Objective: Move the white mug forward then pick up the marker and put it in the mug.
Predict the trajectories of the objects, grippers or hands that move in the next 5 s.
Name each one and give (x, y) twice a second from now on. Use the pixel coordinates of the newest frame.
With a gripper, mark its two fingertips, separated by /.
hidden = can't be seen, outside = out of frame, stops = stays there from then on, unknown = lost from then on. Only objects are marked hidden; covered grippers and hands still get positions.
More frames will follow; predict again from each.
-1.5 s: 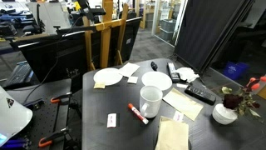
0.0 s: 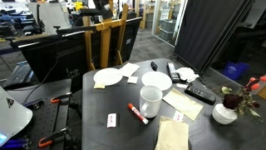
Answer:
gripper: (112, 17)/(107, 18) (123, 29)/(113, 28) (129, 46)/(117, 43) (138, 59)/(123, 55) (140, 71)/(125, 65) (141, 83)/(126, 74) (141, 85)/(126, 77) (142, 88)/(127, 79) (148, 91)/(133, 83) (148, 97)/(137, 90) (144, 96)/(142, 95)

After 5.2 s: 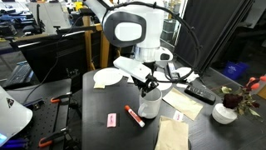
white mug: (150, 103) (146, 97) (143, 91) (137, 87) (132, 82) (128, 80) (126, 81) stops
red and white marker: (135, 116) (130, 120) (125, 123) (127, 122) (129, 121) (128, 122) (129, 121) (130, 120) (127, 122) (128, 121) (129, 120)
gripper: (144, 96)/(142, 95) (143, 93)/(141, 92) (137, 86)/(136, 85) (129, 78)/(127, 77) (125, 76)/(123, 75) (123, 75)/(121, 75) (121, 77)/(120, 76) (126, 75)/(117, 72) (130, 68)/(117, 64) (132, 58)/(118, 56) (130, 48)/(116, 46)

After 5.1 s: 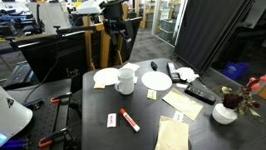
gripper: (129, 47)/(116, 44) (117, 50)/(112, 43) (107, 60)/(111, 50) (102, 71)/(116, 58) (112, 86)/(130, 73) (115, 100)/(134, 89) (117, 110)/(135, 100) (119, 117)/(136, 107) (119, 123)/(136, 113) (125, 124)/(135, 118) (130, 121)/(134, 119)

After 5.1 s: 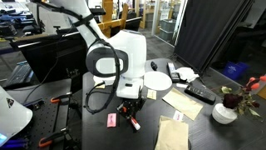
red and white marker: (131, 118) (137, 105) (141, 88) (137, 67) (134, 52) (134, 45) (135, 45) (136, 46) (140, 45) (142, 44) (143, 41)
gripper: (130, 121)/(134, 119) (137, 108)/(140, 106) (141, 90)/(143, 88) (140, 69)/(142, 67) (137, 54)/(137, 52) (138, 48)/(138, 46) (138, 48)/(138, 46) (138, 48)/(138, 46) (144, 48)/(143, 46) (147, 45)/(145, 43) (146, 42)/(144, 39)

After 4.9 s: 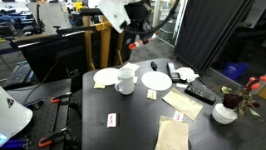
gripper: (146, 43)/(144, 41) (147, 39)/(144, 37) (147, 35)/(143, 33) (140, 34)/(136, 34) (134, 34)/(130, 34) (130, 37)/(126, 38) (127, 45)/(124, 45) (126, 52)/(122, 53) (125, 58)/(121, 59) (124, 62)/(120, 63) (128, 64)/(116, 65)

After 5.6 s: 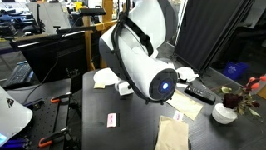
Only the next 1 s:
gripper: (131, 58)/(113, 61) (130, 43)/(111, 45) (129, 26)/(107, 29)

